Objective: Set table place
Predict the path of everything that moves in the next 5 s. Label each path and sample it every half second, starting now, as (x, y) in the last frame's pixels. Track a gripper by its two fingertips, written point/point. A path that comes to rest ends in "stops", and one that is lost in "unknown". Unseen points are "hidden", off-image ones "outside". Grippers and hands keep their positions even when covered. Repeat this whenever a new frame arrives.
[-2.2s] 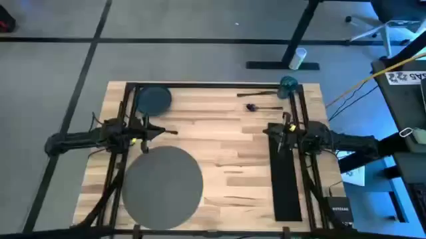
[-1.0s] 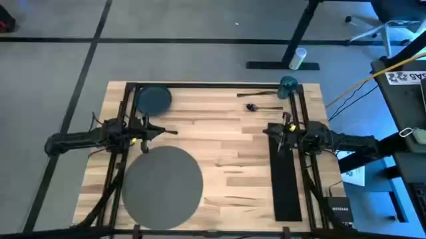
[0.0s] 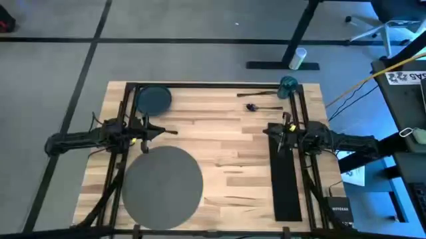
left gripper: (166, 130)/(166, 129) (166, 130)/(166, 129) (165, 129)/(165, 128) (160, 126)/(160, 125) (167, 125)/(167, 124) (184, 123)/(184, 122) (208, 131)/(208, 129) (228, 141)/(228, 140) (237, 153)/(238, 152) (243, 155)/(244, 154) (249, 158)/(249, 157)

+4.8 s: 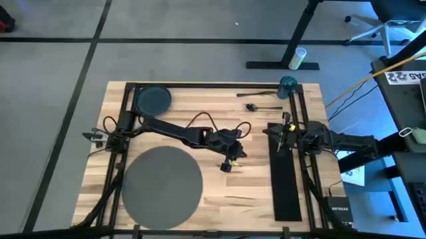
left gripper: (247, 157)/(248, 155) (251, 161)/(252, 159) (254, 161)/(254, 160) (258, 159)/(258, 157) (257, 160)/(257, 159) (257, 158)/(257, 157) (258, 157)/(258, 156) (262, 157)/(262, 155) (262, 154)/(262, 153) (262, 151)/(262, 150) (256, 152)/(256, 151)

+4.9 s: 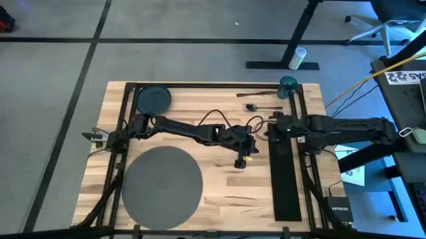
black cloth napkin: (284, 171) (284, 171) (284, 171) (284, 171) (283, 171) (280, 171) (276, 171) (276, 171) (275, 172) (270, 173) (261, 168)
left gripper: (259, 152)/(259, 151) (247, 154)/(247, 152) (235, 152)/(235, 150) (226, 148)/(226, 146) (212, 147)/(212, 145) (203, 147)/(204, 145) (201, 148)/(201, 146) (200, 151)/(200, 149) (199, 154)/(200, 152) (198, 158)/(199, 156) (198, 160)/(198, 158)
right gripper: (264, 133)/(264, 135) (271, 133)/(271, 136) (277, 134)/(277, 137) (279, 136)/(279, 138) (277, 137)/(277, 140) (270, 137)/(270, 140) (265, 138)/(265, 141) (269, 147)/(270, 150) (277, 175)/(279, 177) (273, 184)/(275, 186) (262, 183)/(264, 185)

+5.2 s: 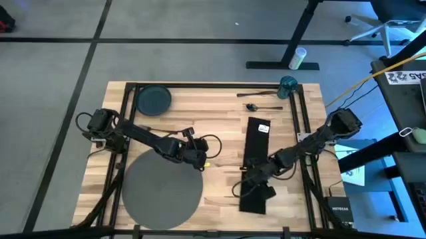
black cloth napkin: (256, 165) (252, 167) (252, 167) (250, 167) (245, 168) stops
right gripper: (256, 179)/(258, 181) (252, 177)/(254, 179) (251, 156)/(252, 158) (251, 153)/(251, 155) (245, 154)/(245, 156) (237, 154)/(239, 158) (237, 166)/(240, 171) (243, 185)/(248, 191) (249, 205)/(256, 210) (247, 208)/(256, 214) (245, 211)/(255, 217)

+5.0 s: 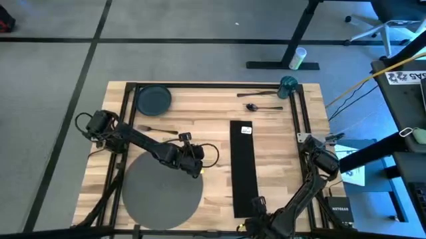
black cloth napkin: (244, 169) (244, 169) (244, 171) (243, 170) (242, 166) (241, 163) (239, 160) (236, 158) (234, 156) (220, 151) (214, 147)
left gripper: (194, 165)/(195, 163) (194, 165)/(195, 163) (194, 165)/(195, 163) (194, 166)/(195, 164) (194, 167)/(195, 165) (194, 169)/(195, 167) (194, 170)/(195, 168) (192, 169)/(193, 167) (188, 165)/(188, 163) (184, 167)/(184, 165) (179, 169)/(179, 167)
right gripper: (245, 211)/(255, 217) (245, 214)/(252, 218) (246, 216)/(249, 217) (242, 208)/(245, 210) (232, 193)/(235, 194) (230, 186)/(233, 187) (227, 174)/(229, 175) (220, 169)/(222, 169) (212, 167)/(214, 166) (190, 164)/(191, 163) (186, 151)/(188, 150)

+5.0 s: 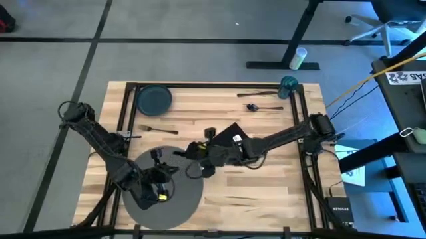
black cloth napkin: (214, 147) (216, 145) (219, 145) (223, 143) (227, 142) stops
left gripper: (179, 169)/(179, 167) (179, 170)/(179, 168) (179, 170)/(179, 168) (179, 170)/(179, 168) (179, 170)/(179, 168) (179, 170)/(179, 168) (179, 170)/(179, 168) (179, 170)/(179, 168) (179, 170)/(179, 168) (180, 161)/(180, 159) (183, 155)/(183, 153)
right gripper: (186, 151)/(188, 150) (202, 142)/(203, 141) (215, 137)/(216, 136) (227, 134)/(228, 133) (237, 135)/(239, 133) (242, 134)/(243, 133) (243, 135)/(245, 133) (242, 136)/(247, 132) (240, 137)/(247, 133) (237, 142)/(244, 137) (246, 153)/(254, 150)

